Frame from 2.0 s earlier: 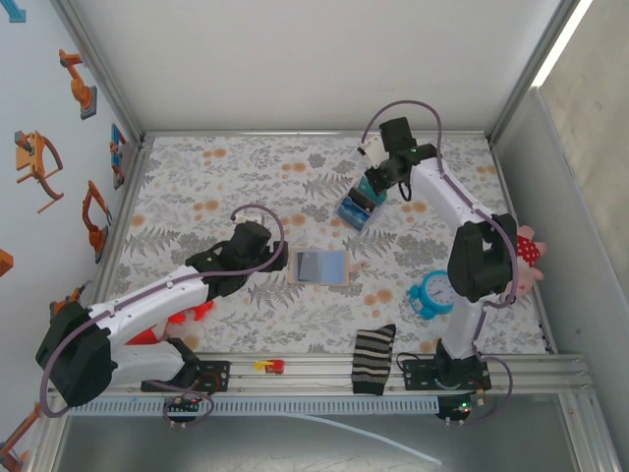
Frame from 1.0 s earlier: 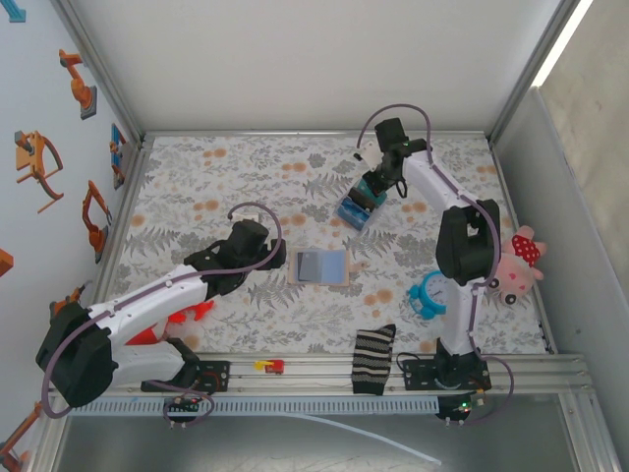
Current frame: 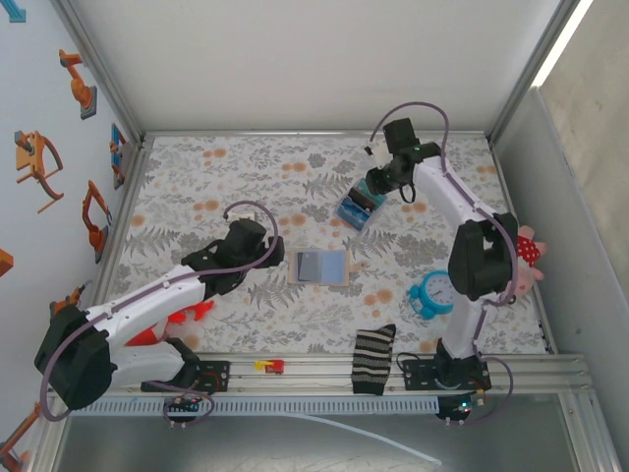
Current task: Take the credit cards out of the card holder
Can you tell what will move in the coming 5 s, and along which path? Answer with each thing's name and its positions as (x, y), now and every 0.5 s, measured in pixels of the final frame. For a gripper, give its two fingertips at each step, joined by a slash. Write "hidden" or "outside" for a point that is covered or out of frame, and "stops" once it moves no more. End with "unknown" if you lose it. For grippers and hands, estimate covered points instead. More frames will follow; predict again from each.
robot's left gripper: (241, 241)/(275, 237) (223, 246)/(256, 235) (205, 256)/(237, 240) (202, 263)/(233, 246) (201, 264)/(232, 248) (202, 265)/(233, 249) (203, 264)/(236, 248) (206, 260)/(238, 246) (212, 257)/(246, 246) (230, 257)/(265, 251) (247, 260)/(280, 256)
robot's right gripper: (371, 182)/(381, 178) (349, 217)/(365, 214) (305, 256)/(317, 253) (293, 265)/(307, 261) (297, 270)/(312, 265) (297, 272)/(312, 267) (306, 276)/(310, 275) (315, 273)/(324, 269) (332, 265)/(341, 262) (345, 262)/(351, 261) (324, 259)/(325, 259)

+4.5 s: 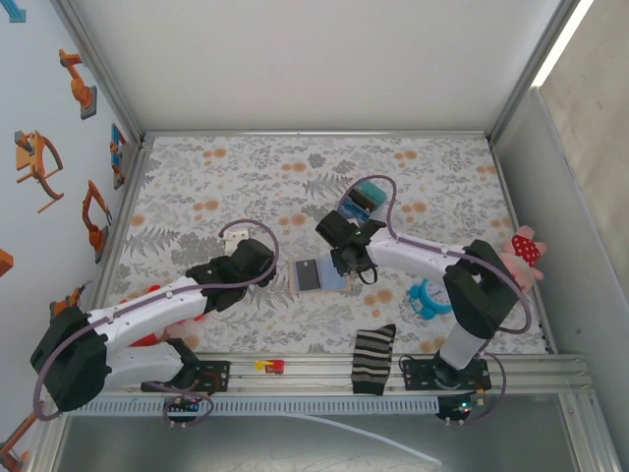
robot's left gripper: (230, 257)/(265, 251) (247, 260)/(281, 256) (261, 263)/(293, 261) (263, 266)/(295, 264) stops
robot's right gripper: (345, 262)/(351, 261) (324, 259)/(325, 259) (319, 264)/(321, 264) (315, 264)/(319, 265) (314, 267)/(318, 267) (314, 266)/(318, 267) (314, 267)/(317, 268) (314, 266)/(316, 267) (316, 262)/(318, 263) (315, 260)/(317, 261) (320, 265)/(324, 267)

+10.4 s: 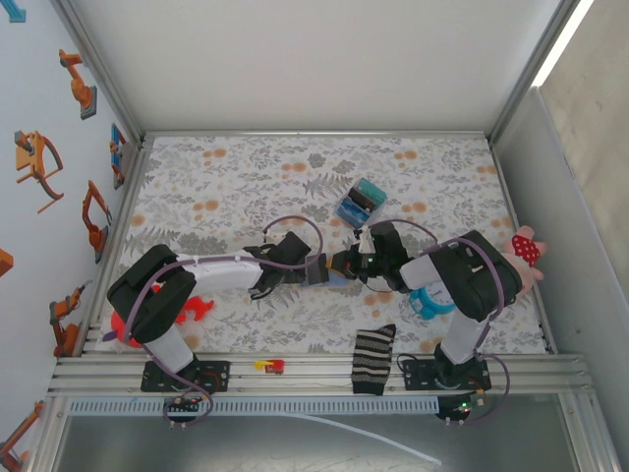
black credit card: (316, 268) (317, 268) (317, 268) (316, 268) (323, 262) (341, 246) (356, 218) (359, 203) stops
robot's left gripper: (264, 263)/(296, 263) (269, 253)/(303, 256) (275, 259)/(308, 265) (276, 261)/(309, 266) (276, 260)/(308, 266) (273, 259)/(306, 264) (263, 248)/(297, 251) (247, 250)/(282, 249) (243, 252)/(277, 248) stops
robot's right gripper: (326, 262)/(326, 262) (326, 262)/(326, 262) (326, 262)/(326, 263) (319, 265)/(321, 266) (322, 264)/(322, 264) (341, 244)/(341, 244) (358, 208)/(358, 208) (363, 193)/(363, 193) (361, 186)/(361, 186) (361, 189)/(361, 189) (362, 195)/(362, 195)

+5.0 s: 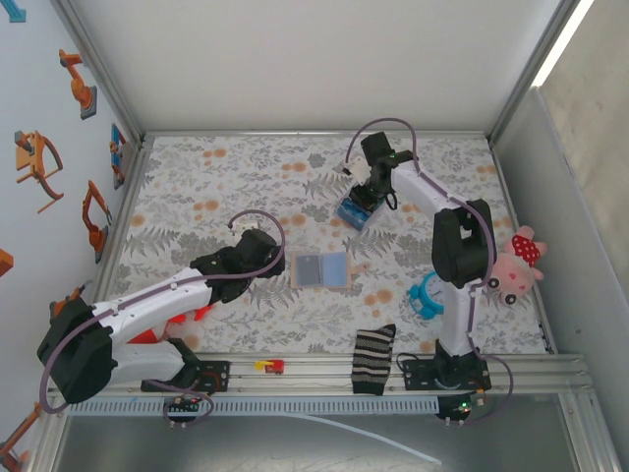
robot's left gripper: (241, 251)/(275, 247) (241, 251)/(276, 247) (241, 250)/(275, 246) (221, 255)/(255, 244) (197, 264)/(228, 247) (181, 272)/(211, 252) (181, 274)/(210, 253) (182, 275)/(213, 256) (185, 270)/(217, 251) (191, 264)/(224, 247) (203, 259)/(236, 245)
robot's right gripper: (362, 195)/(362, 195) (365, 196)/(369, 193) (370, 188)/(374, 186) (348, 226)/(359, 223) (310, 262)/(324, 257) (295, 270)/(311, 263) (295, 276)/(312, 269) (296, 275)/(309, 269) (301, 272)/(306, 270) (311, 272)/(319, 269) (328, 267)/(337, 264)

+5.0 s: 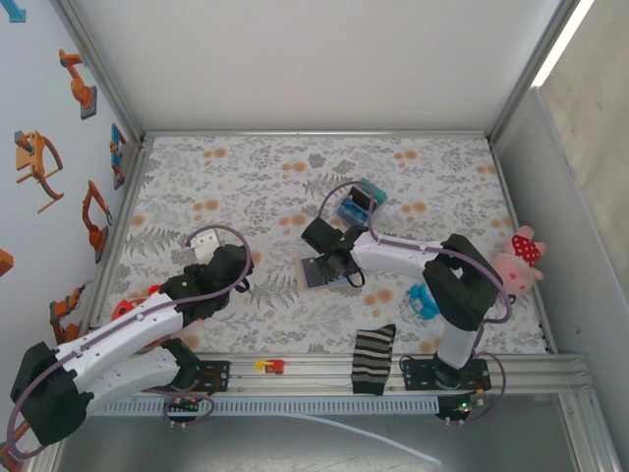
dark grey credit card: (313, 272) (313, 272) (313, 272) hidden hidden hidden hidden hidden (322, 274) stops
robot's left gripper: (203, 259)/(237, 245) (230, 255)/(264, 247) (251, 250)/(284, 244) (238, 246)/(269, 233) (237, 251)/(267, 237) (238, 251)/(268, 238) (249, 248)/(281, 238) (256, 253)/(288, 245) (272, 256)/(304, 253) (286, 256)/(319, 255) (296, 254)/(328, 256)
robot's right gripper: (329, 267)/(337, 264) (342, 265)/(351, 263) (340, 266)/(347, 265) (307, 273)/(319, 269) (303, 277)/(318, 271) (309, 275)/(316, 272) (320, 268)/(329, 266) (330, 271)/(342, 268) (333, 266)/(344, 265) (344, 268)/(356, 267) (360, 254)/(373, 255)

